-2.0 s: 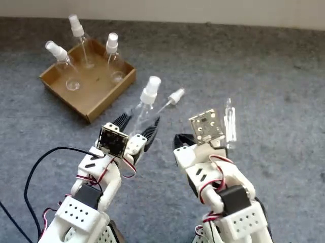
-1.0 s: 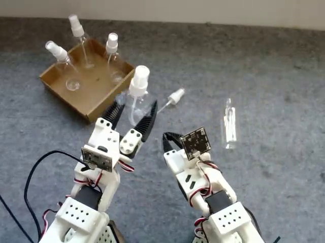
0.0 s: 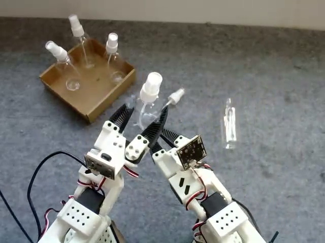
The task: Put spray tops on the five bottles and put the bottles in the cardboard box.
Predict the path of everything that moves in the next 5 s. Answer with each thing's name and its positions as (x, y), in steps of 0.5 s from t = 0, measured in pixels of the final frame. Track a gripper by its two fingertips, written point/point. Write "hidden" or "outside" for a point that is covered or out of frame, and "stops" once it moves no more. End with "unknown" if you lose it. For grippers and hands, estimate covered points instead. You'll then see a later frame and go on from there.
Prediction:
clear bottle with white spray top: (149, 103) (151, 103) (153, 112) (141, 106) (128, 101) (125, 104) (115, 94) (103, 78) (91, 63) (90, 59) (91, 58)
left gripper: (135, 98)/(168, 106) (136, 99)/(169, 107) (143, 103)/(176, 112) (127, 98)/(160, 103) (116, 95)/(149, 98) (113, 99)/(143, 102) (104, 91)/(132, 93) (91, 78)/(119, 79) (81, 65)/(106, 64) (80, 62)/(104, 61) (81, 61)/(105, 60)
right gripper: (150, 127)/(153, 125) (150, 128)/(153, 126) (165, 119)/(167, 117) (166, 117)/(169, 116) (195, 111)/(198, 110) (207, 108)/(210, 107) (207, 111)/(210, 110) (206, 115)/(208, 114) (205, 118)/(207, 117) stops

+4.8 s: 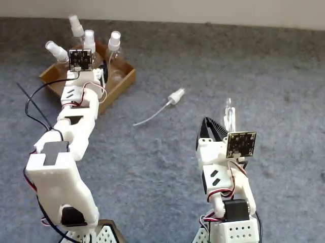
clear bottle with white spray top: (91, 58) (91, 58) (91, 60) (101, 58) (92, 56) (89, 57) stops
left gripper: (81, 61)/(105, 60) (82, 61)/(106, 60) (81, 62)/(106, 61) (84, 70)/(111, 71) (78, 77)/(107, 78) (74, 81)/(106, 82) (72, 91)/(106, 93) (89, 113)/(127, 118) (124, 127)/(159, 138) (174, 125)/(199, 140) (213, 117)/(234, 132)
right gripper: (205, 118)/(207, 117) (205, 118)/(207, 117) (205, 118)/(207, 117) (205, 118)/(207, 117) (205, 118)/(207, 117) (206, 113)/(208, 112) (210, 110)/(212, 109) (252, 114)/(255, 114) (308, 149)/(310, 151) outside outside

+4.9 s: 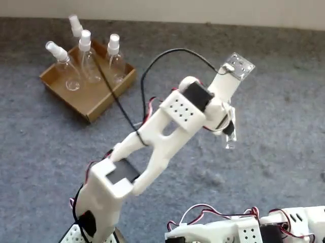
clear bottle without top: (229, 125) (229, 125) (229, 125) (225, 125) (221, 123) (218, 121) (225, 104) (235, 85) (209, 71) (183, 57) (156, 112)
left gripper: (211, 117)/(232, 133) (218, 114)/(240, 128) (220, 114)/(243, 128) (217, 118)/(237, 134) (214, 120)/(230, 136) (213, 119)/(226, 132) (214, 110)/(229, 123) (217, 97)/(236, 109) (189, 88)/(211, 98) (161, 78)/(186, 88) (135, 130)/(158, 142)
right gripper: outside outside (289, 215)/(291, 217) (289, 214)/(291, 216) (288, 214)/(290, 216) (288, 214)/(290, 216) (276, 196)/(278, 198) (270, 192)/(272, 193) (263, 187)/(265, 189) (255, 182)/(257, 184) (246, 175)/(248, 176)

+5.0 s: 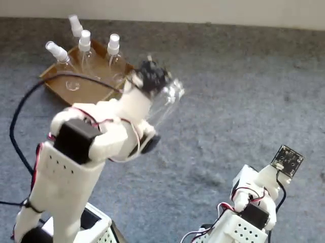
clear bottle without top: (156, 112) (134, 140) (131, 156) (132, 169) (133, 178) stops
left gripper: (135, 130)/(158, 142) (117, 150)/(135, 163) (111, 161)/(128, 179) (111, 164)/(130, 186) (114, 156)/(135, 180) (117, 154)/(138, 176) (117, 155)/(139, 178) (118, 157)/(140, 180) stops
right gripper: (246, 175)/(248, 176) (245, 174)/(247, 175) (245, 174)/(247, 175) (239, 169)/(241, 170) (218, 161)/(221, 160) (201, 160)/(204, 159) stops

